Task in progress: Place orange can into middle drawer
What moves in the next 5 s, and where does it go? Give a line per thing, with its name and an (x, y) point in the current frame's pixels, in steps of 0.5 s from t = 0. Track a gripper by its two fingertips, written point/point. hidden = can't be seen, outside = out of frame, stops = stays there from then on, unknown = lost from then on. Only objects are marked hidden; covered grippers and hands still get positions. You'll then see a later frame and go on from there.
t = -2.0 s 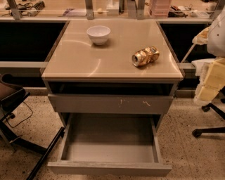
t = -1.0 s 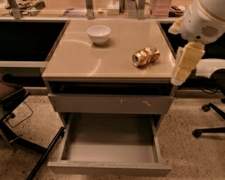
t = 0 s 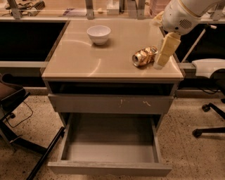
orange can: (146, 57) (146, 57) (146, 57) (146, 57) (146, 57) (146, 57) (146, 56) (146, 55) (145, 55) (153, 52) (161, 48)
robot gripper: (157, 67)/(151, 23) (148, 66)/(142, 28) (139, 66)/(132, 32) (134, 66)/(128, 36) (139, 68)/(134, 39) (137, 67)/(133, 41) (134, 63)/(131, 51) (133, 62)/(131, 52) (131, 62)/(130, 51) (135, 58)/(135, 45) (139, 53)/(141, 39)

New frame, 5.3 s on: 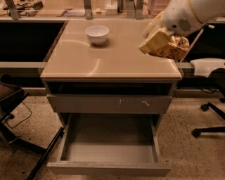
orange can: (167, 46) (171, 66) (175, 85) (162, 102) (157, 108) (148, 114) (125, 129) (116, 127) (114, 127) (114, 131) (113, 136)
robot gripper: (142, 50)/(144, 36) (144, 68)/(148, 54) (147, 87)/(152, 73) (137, 101)/(142, 88) (133, 107)/(137, 94) (124, 112)/(129, 99) (105, 128)/(110, 115) (97, 125)/(103, 113) (95, 125)/(101, 114) (96, 127)/(102, 117) (97, 132)/(103, 123)

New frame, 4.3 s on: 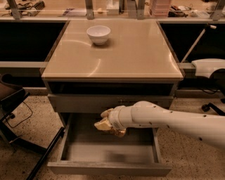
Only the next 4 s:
orange can: (114, 129) (113, 134) (112, 139) (116, 137) (119, 135) (121, 140) (124, 145) stops
robot gripper: (96, 126)/(102, 115) (97, 131)/(103, 121) (97, 136)/(103, 127) (101, 135)/(106, 126) (104, 135)/(109, 125) (107, 139)/(112, 130) (110, 143)/(115, 135) stops

